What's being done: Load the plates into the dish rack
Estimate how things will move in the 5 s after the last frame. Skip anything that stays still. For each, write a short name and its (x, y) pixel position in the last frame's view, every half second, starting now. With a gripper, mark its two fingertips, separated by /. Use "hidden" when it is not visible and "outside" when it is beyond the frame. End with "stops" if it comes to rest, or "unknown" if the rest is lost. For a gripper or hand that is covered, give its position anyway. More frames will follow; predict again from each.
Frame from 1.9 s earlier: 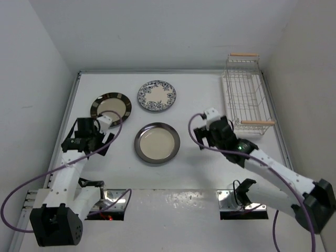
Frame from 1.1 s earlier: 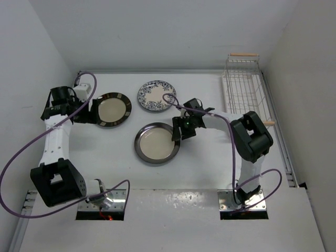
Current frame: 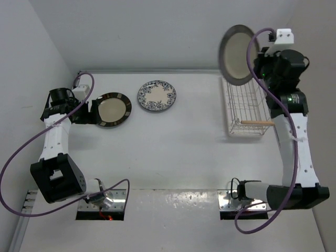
cream plate with grey rim: (239, 55) (259, 96) (257, 103) (258, 105) (261, 105) (261, 104) (262, 104) (261, 105) (260, 105) stops
robot's right gripper: (255, 60)/(257, 60) (269, 91)/(270, 91) (271, 84)/(272, 84) (268, 90)/(269, 90) (268, 92)/(278, 90) (268, 91)/(276, 90) (268, 93)/(275, 93) (273, 96)/(274, 96) (270, 93)/(271, 93) (270, 93)/(272, 92) (269, 96)/(270, 96)

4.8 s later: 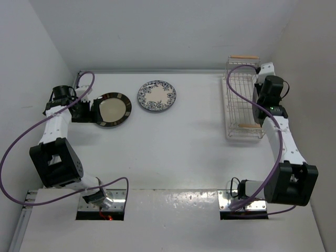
cream plate with dark striped rim: (111, 109) (111, 109) (111, 109) (113, 111) (121, 116) (131, 129) (142, 135) (173, 124) (216, 108) (251, 97) (251, 102)
robot's left gripper: (88, 120)/(102, 120) (88, 120)/(103, 120) (87, 120)/(102, 120) (93, 120)/(105, 117) (104, 116)/(104, 116) (120, 119)/(120, 119) (135, 117)/(135, 117) (122, 95)/(129, 102) (87, 89)/(102, 90) (88, 93)/(103, 94) (89, 94)/(103, 95)
robot's right gripper: (271, 92)/(272, 91) (267, 99)/(269, 99) (263, 87)/(284, 85) (227, 84)/(247, 77) (195, 106)/(211, 95) (163, 121)/(174, 109) (152, 127)/(156, 125) (162, 120)/(163, 120) (238, 64)/(239, 64) (262, 87)/(263, 87) (260, 98)/(261, 98)

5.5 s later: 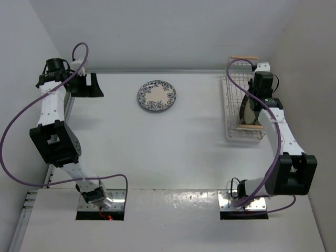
blue floral plate: (156, 96) (156, 96) (156, 96) (156, 96) (156, 95) (154, 93) (175, 88) (205, 77) (240, 90) (239, 96) (237, 102)
robot's left gripper: (89, 94)/(103, 95) (88, 95)/(103, 95) (89, 97)/(103, 96) (89, 102)/(103, 102) (89, 104)/(103, 104) (102, 133)/(114, 134) (99, 125)/(112, 128) (99, 112)/(113, 116) (101, 113)/(115, 118) stops
robot's right gripper: (257, 95)/(262, 95) (249, 92)/(268, 91) (234, 61)/(242, 60) (175, 97)/(186, 99) (169, 95)/(173, 99) (169, 98)/(170, 98) (190, 86)/(191, 86) (228, 67)/(228, 67) (261, 70)/(262, 70) (260, 73)/(261, 73) (251, 85)/(251, 85)

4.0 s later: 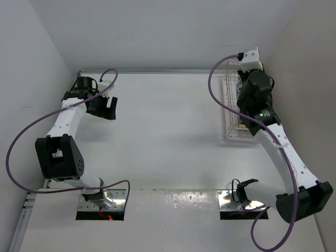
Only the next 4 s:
blue floral plate: (241, 91) (239, 96) (237, 102) (236, 105) (236, 105) stops
robot's left gripper: (101, 113)/(115, 118) (102, 114)/(116, 118) (102, 115)/(116, 119) (102, 115)/(116, 119) (102, 115)/(116, 119) (102, 115)/(116, 119) (101, 120)/(115, 125) (99, 123)/(114, 128) (100, 123)/(115, 129)
robot's right gripper: (262, 70)/(263, 70) (258, 75)/(258, 75) (250, 86)/(251, 86) (245, 90)/(246, 90) (242, 89)/(248, 87) (239, 74)/(265, 71) (199, 145)/(215, 138) (202, 158)/(218, 153) (203, 159)/(218, 154)

